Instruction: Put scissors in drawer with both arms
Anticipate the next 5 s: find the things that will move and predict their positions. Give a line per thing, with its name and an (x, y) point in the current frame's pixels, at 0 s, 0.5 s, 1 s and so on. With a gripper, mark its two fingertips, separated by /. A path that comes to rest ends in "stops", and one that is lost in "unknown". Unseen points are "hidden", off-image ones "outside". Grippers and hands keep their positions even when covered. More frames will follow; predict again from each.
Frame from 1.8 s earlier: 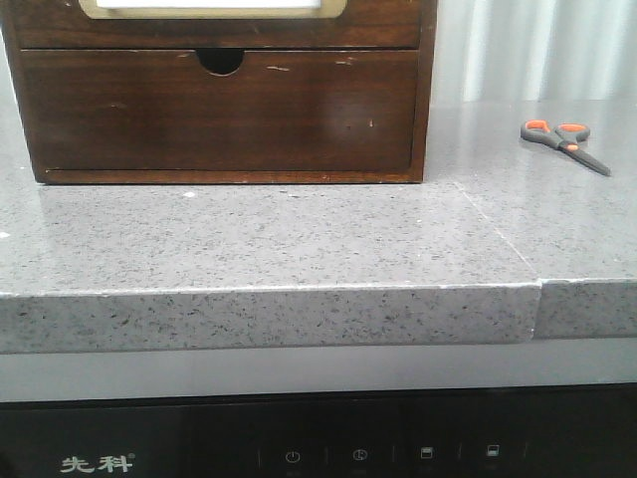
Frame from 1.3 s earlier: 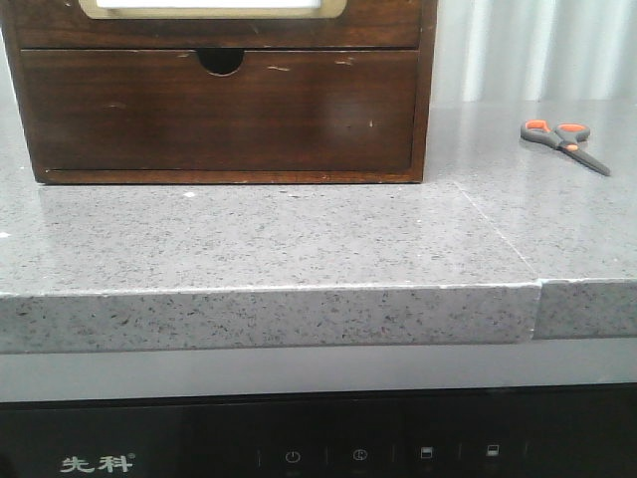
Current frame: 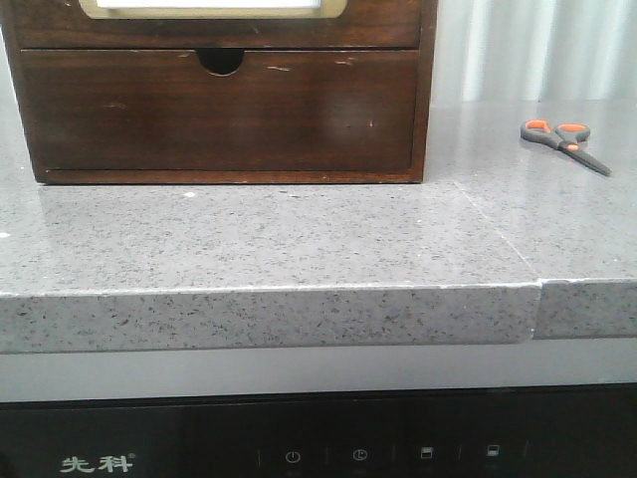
wooden drawer with white handle: (217, 22) (217, 22) (217, 22) (217, 22) (217, 22) (217, 22) (217, 22) (217, 22) (217, 22) (225, 30) (236, 41)
left gripper: outside outside outside outside outside outside outside outside (143, 23)/(135, 0) (104, 36)/(94, 0) (48, 54)/(36, 0)

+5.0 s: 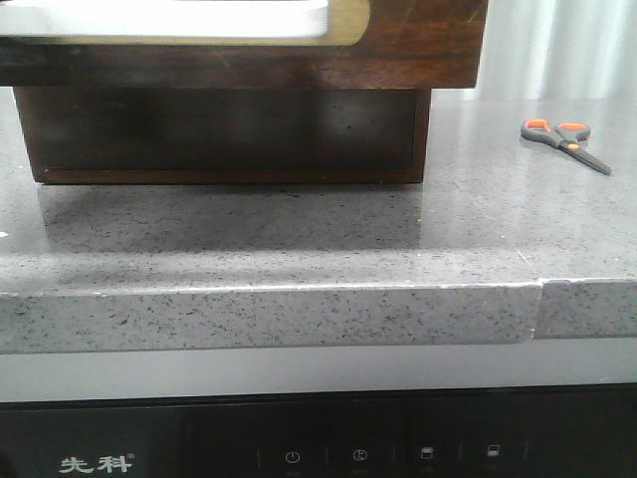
left gripper: (44, 56)/(32, 0) (37, 121)/(25, 0) outside outside outside outside outside outside outside outside outside
right gripper: outside outside outside outside outside outside (630, 85)/(635, 85) (598, 112)/(631, 112) (564, 146)/(613, 144) (560, 156)/(603, 154) (564, 156)/(601, 156)

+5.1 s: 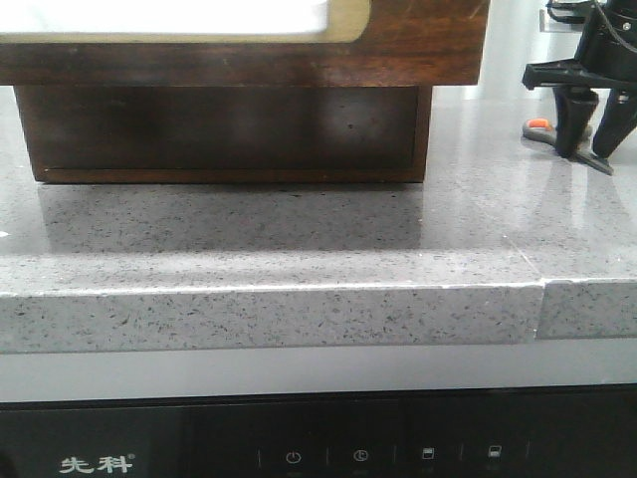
right gripper: (564, 156)/(601, 156) (583, 157)/(597, 156) outside outside outside outside outside outside outside outside outside

